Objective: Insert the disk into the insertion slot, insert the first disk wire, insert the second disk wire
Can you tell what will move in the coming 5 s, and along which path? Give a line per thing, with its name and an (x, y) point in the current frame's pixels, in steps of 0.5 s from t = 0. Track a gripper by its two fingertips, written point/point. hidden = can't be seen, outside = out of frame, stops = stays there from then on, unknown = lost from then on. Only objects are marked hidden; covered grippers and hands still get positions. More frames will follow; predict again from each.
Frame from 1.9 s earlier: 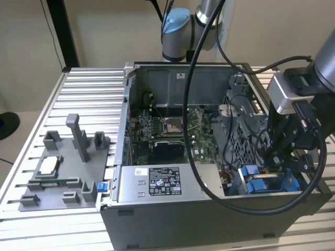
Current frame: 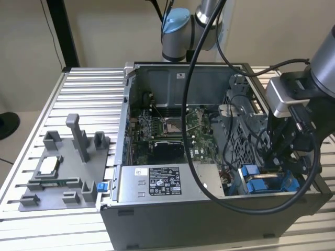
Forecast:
robot gripper: (265, 163)/(269, 167) (265, 163)/(269, 167) (265, 164)/(269, 167) (265, 164)/(269, 168) (265, 164)/(269, 168) (265, 165)/(269, 168) (265, 165)/(269, 168) (267, 161)/(272, 165) (271, 157)/(275, 161) (274, 152)/(279, 156) (276, 150)/(281, 153)

